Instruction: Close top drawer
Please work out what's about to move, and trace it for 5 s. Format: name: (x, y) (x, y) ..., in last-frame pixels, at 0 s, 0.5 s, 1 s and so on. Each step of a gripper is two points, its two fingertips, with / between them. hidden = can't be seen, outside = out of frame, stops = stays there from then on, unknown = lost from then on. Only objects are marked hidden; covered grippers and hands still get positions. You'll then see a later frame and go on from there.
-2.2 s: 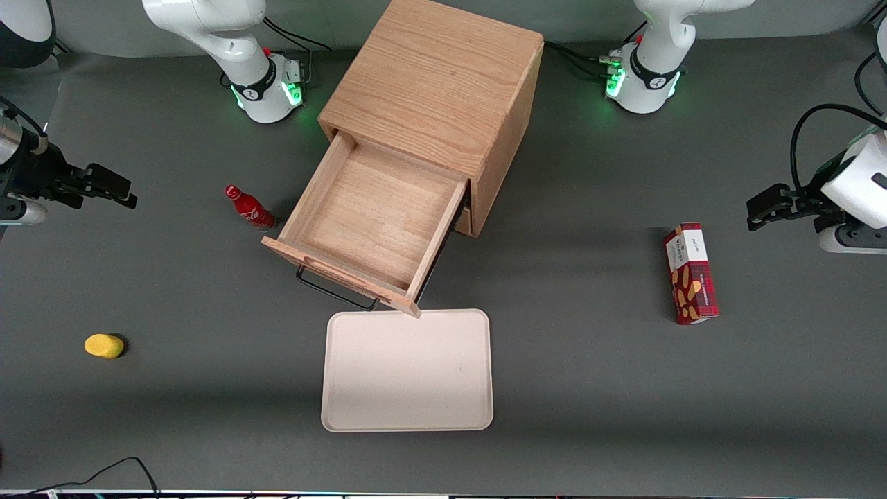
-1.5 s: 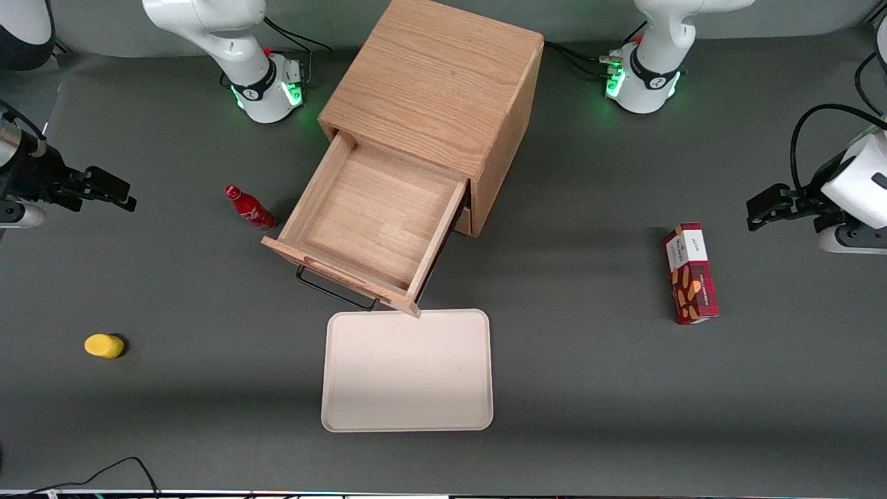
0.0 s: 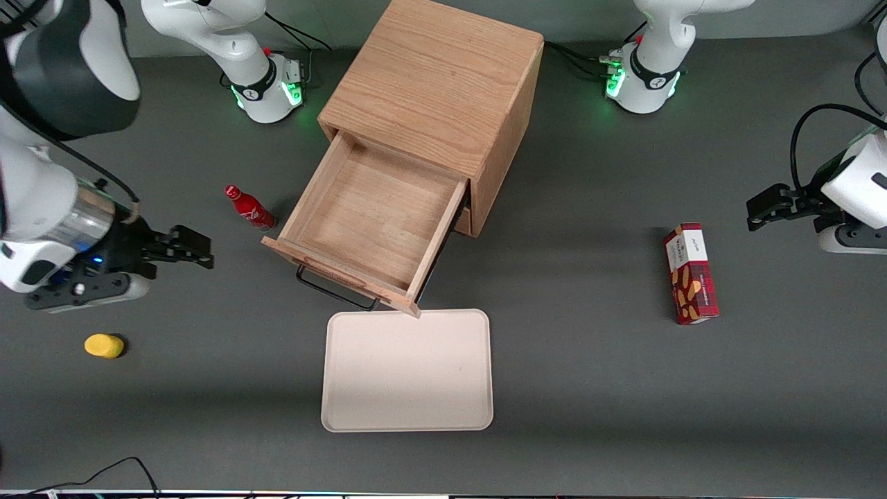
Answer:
gripper: (158, 274)/(211, 264) (204, 307)/(255, 294) (238, 327)/(280, 292) (269, 329)/(300, 287) (290, 328)/(315, 288) (295, 326)/(319, 286) (301, 326)/(324, 288) (306, 325)/(328, 288) stops

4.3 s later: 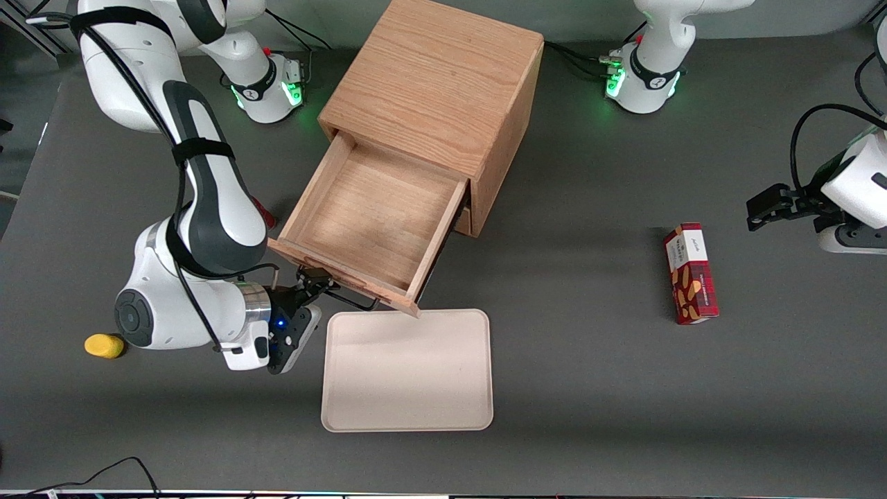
wooden top drawer: (373, 222) (373, 222) (373, 221) (377, 214) (382, 203) (387, 192) (391, 186) (395, 177) (401, 166) (406, 155) (412, 143)
gripper: (315, 324)/(337, 287) (309, 323)/(334, 289) (307, 322)/(334, 288) (313, 318)/(341, 285) (323, 304)/(349, 270) (328, 293)/(354, 259) (333, 285)/(359, 251) (336, 277)/(362, 244) (342, 264)/(370, 232) (346, 257)/(374, 225) (357, 246)/(385, 215)

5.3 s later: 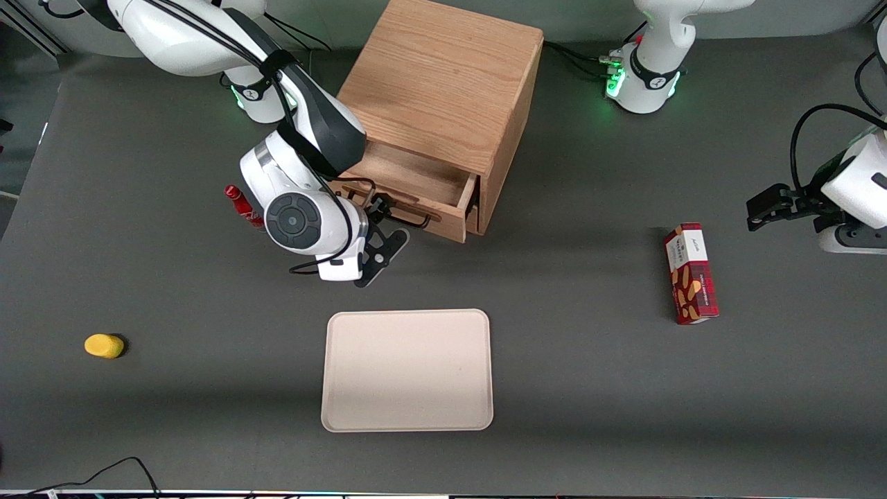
wooden top drawer: (416, 136) (417, 134) (420, 128) (427, 115) (432, 104) (435, 99) stops
gripper: (359, 244)/(387, 212) (358, 244)/(386, 213) (362, 240)/(390, 208) (370, 229)/(398, 197) (374, 219)/(402, 188) (377, 212)/(406, 181) (377, 213)/(406, 182) (378, 212)/(406, 181) (381, 214)/(407, 181) (384, 216)/(406, 179) (359, 208)/(385, 169)

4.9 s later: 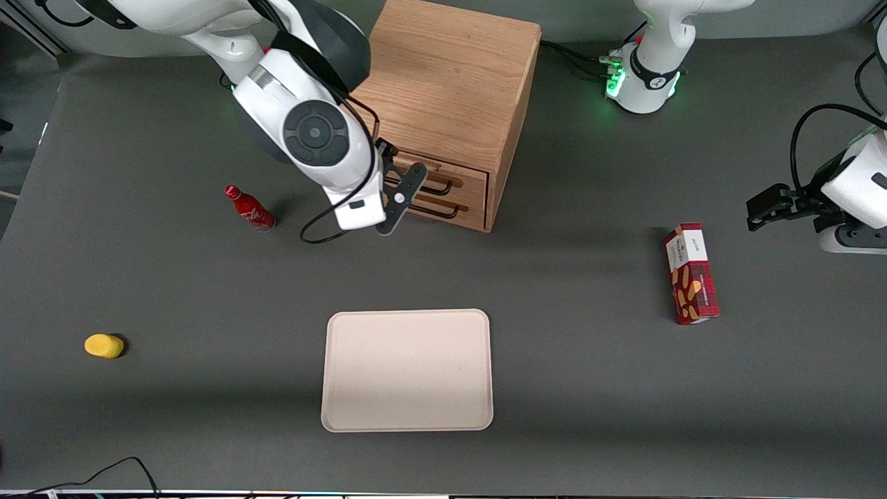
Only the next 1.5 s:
gripper: (363, 208)/(388, 169) (274, 238)/(317, 211) (166, 242)/(218, 235) (111, 243)/(162, 245)

